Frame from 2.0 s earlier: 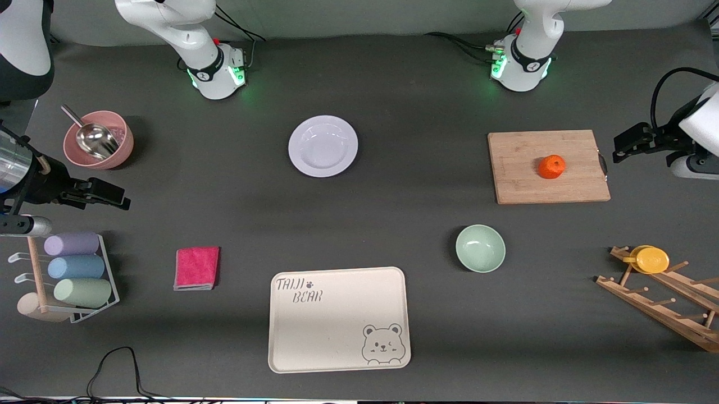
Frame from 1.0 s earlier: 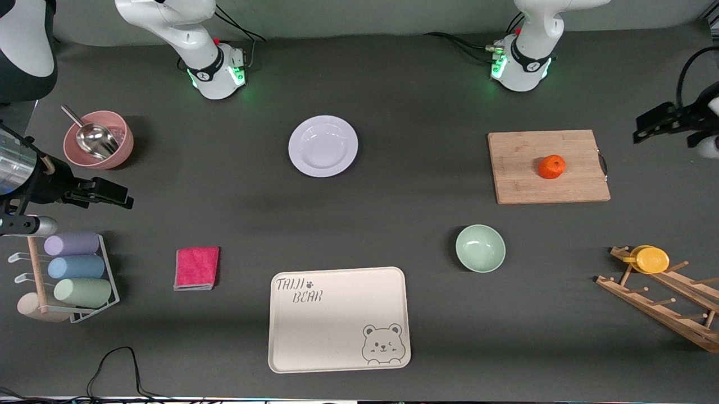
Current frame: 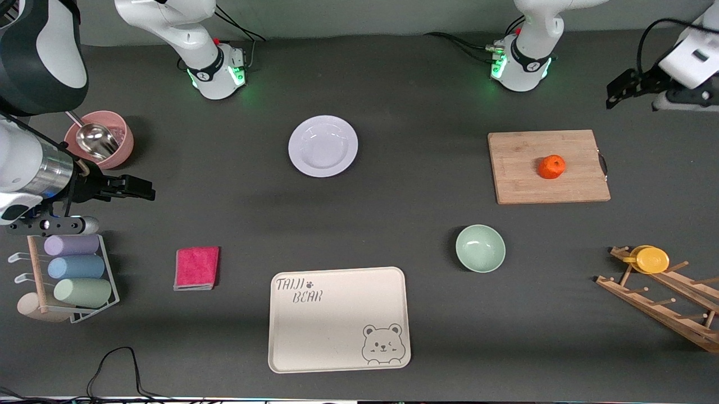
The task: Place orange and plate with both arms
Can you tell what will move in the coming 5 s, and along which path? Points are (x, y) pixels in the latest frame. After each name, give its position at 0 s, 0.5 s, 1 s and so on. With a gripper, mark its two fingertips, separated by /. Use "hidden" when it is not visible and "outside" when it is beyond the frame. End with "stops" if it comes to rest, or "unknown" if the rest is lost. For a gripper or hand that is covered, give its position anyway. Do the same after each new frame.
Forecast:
orange: (552, 167) (552, 167) (552, 167) (555, 168) (563, 170) (572, 173) (590, 170) (545, 162) (441, 158) (376, 154) (345, 149)
robot's left gripper: (610, 104)/(653, 106) (576, 141)/(612, 142) (555, 156)/(586, 158) (542, 163)/(572, 165) (538, 164)/(565, 165) (545, 170)/(566, 171) (582, 164)/(607, 166) (537, 159)/(565, 158) (421, 154)/(447, 150) (343, 151)/(365, 147) (318, 148)/(338, 146)
robot's right gripper: (112, 197)/(153, 196) (137, 193)/(175, 191) (181, 181)/(210, 182) (206, 190)/(220, 194) (222, 184)/(226, 185) (241, 176)/(240, 176) (252, 167)/(251, 162) (252, 170)/(251, 163) stops

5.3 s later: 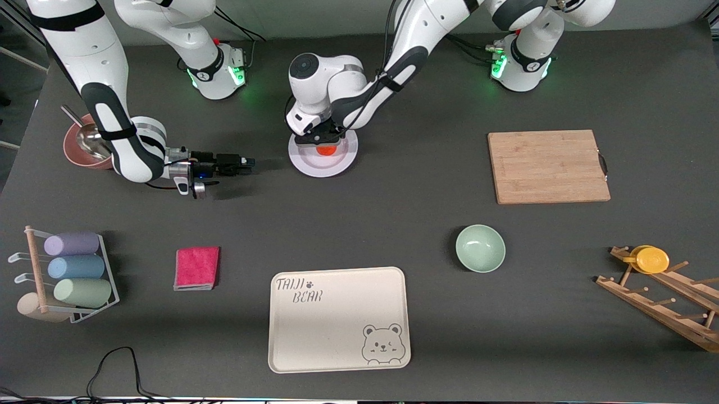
robot's left gripper: (316, 142)/(335, 141) (310, 140)/(335, 140) (311, 152)/(341, 149) (370, 163)/(406, 159) (513, 197)/(556, 192) (615, 193)/(662, 191) (631, 172)/(682, 171) (631, 169)/(682, 168) (627, 168)/(677, 168) (625, 165)/(676, 166) (620, 162)/(670, 164)
robot's right gripper: (252, 170)/(255, 162) (255, 166)/(257, 157) (266, 166)/(267, 157) (276, 166)/(277, 155) (284, 168)/(286, 156) (294, 167)/(296, 154) (297, 166)/(299, 154) (301, 159)/(301, 154) (301, 154)/(301, 153) (302, 150)/(302, 149) (302, 166)/(302, 165)

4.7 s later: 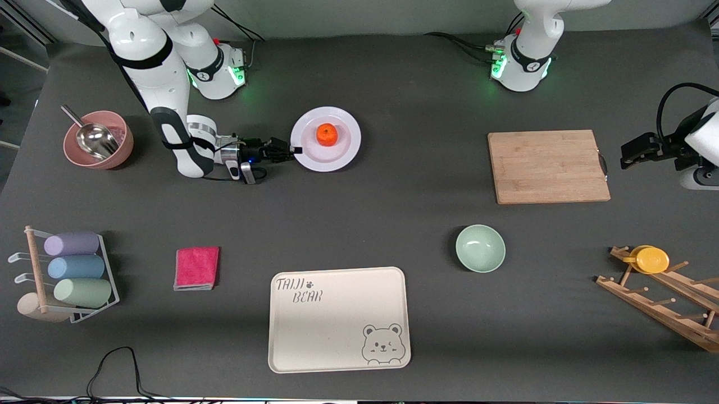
orange: (327, 135) (323, 169) (324, 224) (327, 276) (328, 308) (328, 312) stops
pale lavender plate: (326, 139) (322, 175) (322, 229) (326, 281) (326, 312) (326, 316) stops
robot's right gripper: (303, 151)/(303, 151) (298, 183)/(298, 183) (292, 238)/(291, 238) (297, 294)/(297, 294) (295, 319)/(295, 318) (296, 320)/(296, 320) (294, 322)/(294, 321) (282, 326)/(283, 324) (254, 318)/(263, 315) (221, 286)/(240, 280) (183, 257)/(212, 248)

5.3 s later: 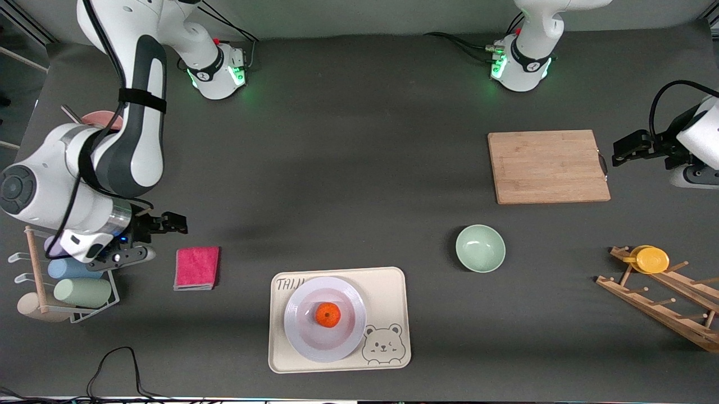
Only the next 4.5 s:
robot's right gripper: (150, 238)/(183, 230) (127, 231)/(163, 224) (107, 230)/(146, 226) (102, 227)/(142, 225) (95, 223)/(134, 222) (75, 233)/(113, 232) (48, 236)/(86, 235) (57, 223)/(96, 220) (84, 192)/(122, 186) (86, 170)/(129, 163)

